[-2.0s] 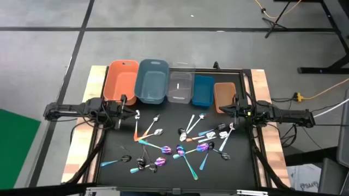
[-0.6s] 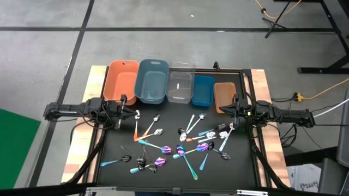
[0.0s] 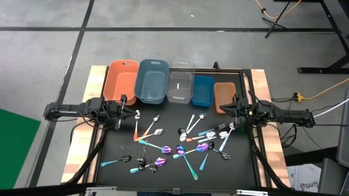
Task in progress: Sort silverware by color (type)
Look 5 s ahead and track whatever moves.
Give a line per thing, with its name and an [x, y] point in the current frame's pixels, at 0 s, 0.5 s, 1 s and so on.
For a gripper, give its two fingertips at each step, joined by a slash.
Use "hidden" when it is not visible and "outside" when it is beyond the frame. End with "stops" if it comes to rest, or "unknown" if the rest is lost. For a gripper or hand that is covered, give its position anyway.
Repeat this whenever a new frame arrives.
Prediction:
robot's right gripper: [220, 108]/[220, 106] [224, 106]/[223, 98] [227, 104]/[226, 96] [216, 104]/[216, 95] [202, 112]/[202, 103] [197, 123]/[196, 114] [197, 126]/[194, 118] [198, 128]/[195, 120] [198, 128]/[196, 121] [198, 127]/[196, 123] [197, 125]/[197, 124]

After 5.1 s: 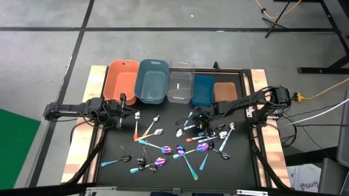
white-handled spoon: [197, 125] [196, 122] [195, 119] [199, 111] [211, 97] [227, 83] [229, 84] [226, 89] [225, 92] [225, 95] [224, 99]
robot's right gripper: [197, 125]/[197, 124] [196, 124]/[196, 124] [194, 120]/[194, 120] [202, 111]/[202, 111] [215, 97]/[215, 97] [231, 81]/[231, 81] [227, 86]/[227, 86] [225, 90]/[225, 90] [225, 94]/[225, 94] stops

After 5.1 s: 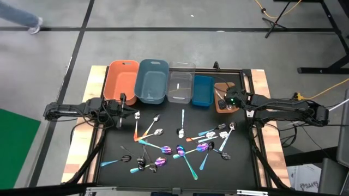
robot's left gripper: [138, 112]/[138, 112] [138, 108]/[138, 108] [138, 103]/[138, 107] [135, 98]/[134, 101] [139, 99]/[139, 102] [144, 113]/[145, 115] [134, 123]/[137, 123] [133, 122]/[136, 122] [134, 123]/[138, 123] [134, 122]/[138, 123] [136, 120]/[140, 121]

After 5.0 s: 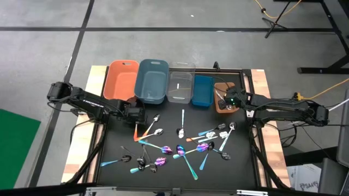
orange-handled spoon: [136, 125] [136, 125] [134, 124] [138, 124] [148, 125] [156, 121] [155, 104] [140, 81] [126, 76] [122, 80] [121, 84]
robot's left gripper: [136, 120]/[140, 121] [136, 121]/[139, 122] [135, 121]/[135, 121] [137, 121]/[137, 121] [150, 122]/[150, 122] [160, 119]/[160, 119] [157, 100]/[157, 100] [139, 75]/[139, 75] [126, 73]/[126, 73] [122, 80]/[122, 80] [122, 82]/[122, 82]

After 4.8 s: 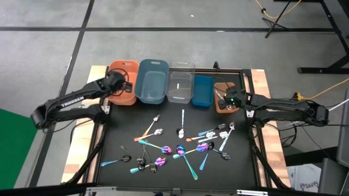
robot's right gripper: [224, 96]/[226, 95] [224, 96]/[226, 95] [224, 96]/[226, 95] [224, 96]/[226, 95] [223, 97]/[225, 96] [214, 99]/[215, 97] [212, 119]/[212, 117] [229, 134]/[228, 131] [231, 132]/[230, 129] stops

